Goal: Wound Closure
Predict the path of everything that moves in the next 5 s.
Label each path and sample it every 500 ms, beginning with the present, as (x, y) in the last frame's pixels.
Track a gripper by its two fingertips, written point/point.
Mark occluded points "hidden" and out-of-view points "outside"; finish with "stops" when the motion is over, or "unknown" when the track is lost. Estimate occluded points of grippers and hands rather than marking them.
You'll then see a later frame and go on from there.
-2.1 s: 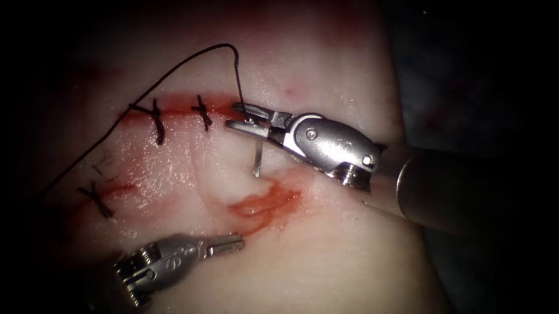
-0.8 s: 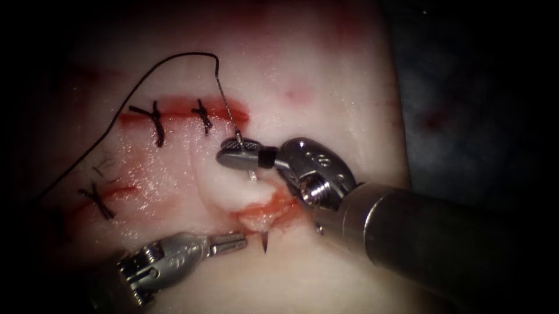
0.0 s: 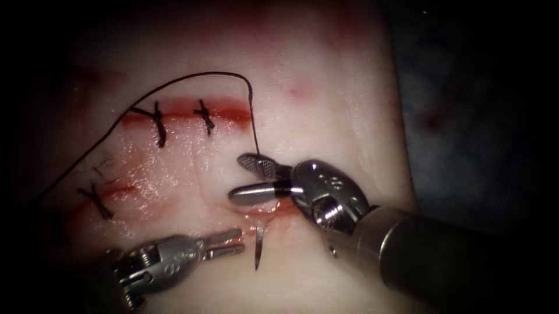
curved suture needle: (260, 218) (263, 190) (265, 168) (266, 170) (273, 201) (280, 231) (287, 234) (279, 168) (259, 115) (261, 142) (281, 177)
black suture thread: (150, 96) (161, 90) (169, 85) (170, 89) (170, 100) (170, 111) (176, 128) (194, 139) (211, 135) (214, 134) (219, 133)
left gripper: (241, 232)/(244, 249) (255, 210)/(254, 244) (267, 193)/(264, 235) (275, 204)/(275, 216) (282, 229)/(281, 243) (288, 254)/(287, 269) (295, 264)/(294, 282) (290, 215)/(290, 236) (272, 165)/(275, 185) (274, 194)/(276, 210) (293, 220)/(293, 234)
right gripper: (238, 159)/(229, 196) (284, 130)/(278, 166) (319, 111)/(317, 145) (316, 122)/(313, 158) (313, 125)/(311, 166) (311, 128)/(308, 173) (310, 134)/(308, 181) (312, 144)/(310, 186) (313, 149)/(310, 187) (309, 151)/(307, 188) (296, 154)/(296, 183)

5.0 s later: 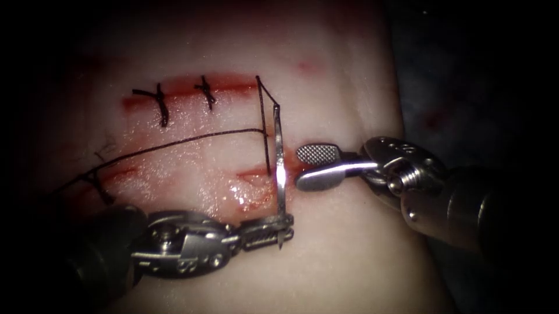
curved suture needle: (281, 177) (287, 186) (290, 188) (289, 192) (307, 177) (306, 180) (304, 184) (304, 187) (307, 188) (308, 194) (306, 188)
left gripper: (293, 220)/(293, 234) (299, 227)/(299, 241) (302, 230)/(301, 244) (302, 233)/(302, 248) (266, 185)/(284, 290) (265, 185)/(276, 256) (263, 185)/(268, 221) (262, 182)/(263, 191) (273, 183)/(273, 190) (269, 163)/(269, 169) (268, 165)/(267, 174)
right gripper: (296, 154)/(296, 183) (281, 147)/(279, 175) (269, 156)/(266, 181) (259, 165)/(255, 175) (280, 147)/(278, 157) (279, 142)/(276, 155) (277, 137)/(275, 152) (276, 133)/(275, 151) (279, 134)/(278, 153) (281, 139)/(280, 158) (280, 132)/(278, 151)

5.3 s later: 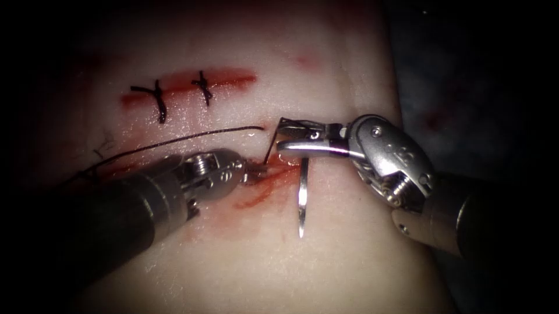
curved suture needle: (304, 185) (278, 171) (265, 169) (265, 171) (259, 181) (267, 177) (266, 174) (266, 171) (268, 172) (266, 171) (266, 167)
black suture thread: (215, 133) (204, 134) (201, 137) (201, 138) (194, 139) (197, 142) (203, 141) (209, 140) (212, 138) stops
left gripper: (267, 167)/(266, 176) (257, 167)/(251, 194) (254, 170)/(246, 199) (254, 170)/(243, 201) (249, 169)/(238, 206) (242, 200)/(250, 249) (254, 215)/(262, 259) (266, 230)/(273, 270) (272, 234)/(278, 274) (272, 235)/(278, 273) (269, 232)/(274, 269)
right gripper: (279, 127)/(277, 147) (257, 114)/(253, 135) (245, 116)/(241, 136) (243, 123)/(239, 141) (238, 141)/(234, 160) (242, 140)/(239, 159) (241, 129)/(239, 148) (240, 119)/(238, 137) (243, 118)/(242, 136) (242, 115)/(240, 132) (242, 113)/(240, 129)

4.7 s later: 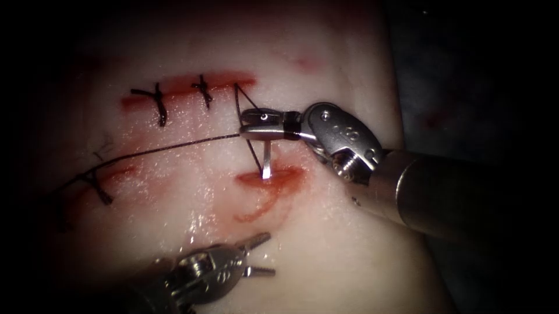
curved suture needle: (266, 170) (266, 166) (258, 167) (251, 168) (252, 177) (252, 186) (253, 194) (256, 203) (259, 214) (262, 228) (262, 233)
black suture thread: (213, 139) (213, 137) (206, 133) (198, 130) (198, 141) (198, 151) (197, 162) (199, 169) (202, 177) (204, 188) (206, 189)
left gripper: (270, 235)/(275, 273) (268, 230)/(273, 267) (267, 231)/(271, 266) (266, 231)/(269, 264) (265, 236)/(268, 267) (264, 240)/(267, 270) (262, 245)/(266, 272) (260, 250)/(264, 275) (258, 253)/(262, 275) (256, 249)/(260, 271) (253, 248)/(256, 272)
right gripper: (242, 116)/(240, 133) (242, 111)/(240, 127) (228, 113)/(227, 130) (214, 116)/(214, 132) (215, 128)/(215, 144) (216, 140)/(216, 156) (217, 153)/(217, 167) (220, 164)/(220, 178) (224, 177)/(223, 190) (228, 195)/(228, 207) (228, 196)/(230, 211)

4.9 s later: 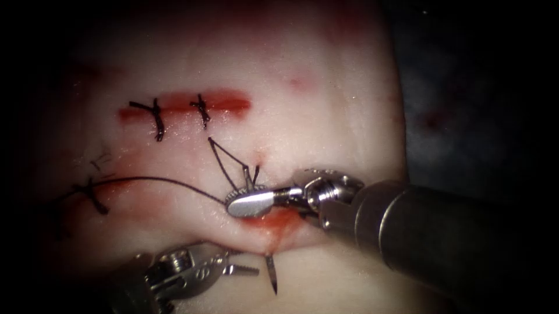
curved suture needle: (262, 230) (261, 243) (260, 176) (262, 174) (264, 175) (267, 193) (274, 237) (267, 279) (254, 300) (244, 303) (217, 293)
black suture thread: (204, 189) (211, 187) (215, 154) (216, 155) (218, 158) (219, 167) (222, 167) (222, 158) (229, 162) (226, 158) (226, 144)
left gripper: (255, 249)/(259, 272) (245, 245)/(246, 272) (242, 211)/(245, 245) (272, 207)/(273, 232) (293, 206)/(294, 221) (292, 221)/(295, 238) (291, 255)/(291, 272) (290, 273)/(287, 289) outside outside outside
right gripper: (227, 197)/(227, 209) (233, 191)/(241, 217) (301, 107)/(308, 132) (308, 118)/(312, 142) (303, 138)/(303, 158) (302, 181)/(301, 189) (295, 217)/(294, 225) (286, 202)/(288, 228) (266, 188)/(270, 233) (257, 194)/(258, 216) (263, 227)/(264, 234)

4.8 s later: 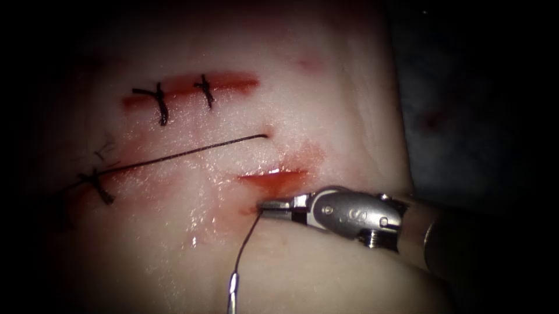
curved suture needle: (232, 302) (193, 279) (187, 304) (139, 249) (123, 225) (130, 222) (137, 223) (141, 227) (127, 226) (101, 220) (104, 223)
black suture thread: (220, 145) (234, 142) (245, 153) (227, 162) (220, 166) (220, 166) (231, 174) (255, 199) (267, 219) (264, 227) (259, 228)
left gripper: outside outside outside (155, 274)/(162, 297) (159, 273)/(165, 296) (166, 271)/(172, 295) (173, 271)/(179, 294) (176, 274)/(183, 296) (161, 269)/(168, 291) (135, 257)/(142, 279) (140, 259)/(147, 281)
right gripper: (259, 205)/(259, 211) (271, 260)/(270, 268) outside (285, 215)/(290, 270) (278, 211)/(282, 253) (267, 203)/(269, 223) (262, 240)/(263, 247) (266, 301)/(266, 309) outside (269, 226)/(280, 271) (253, 211)/(257, 229)

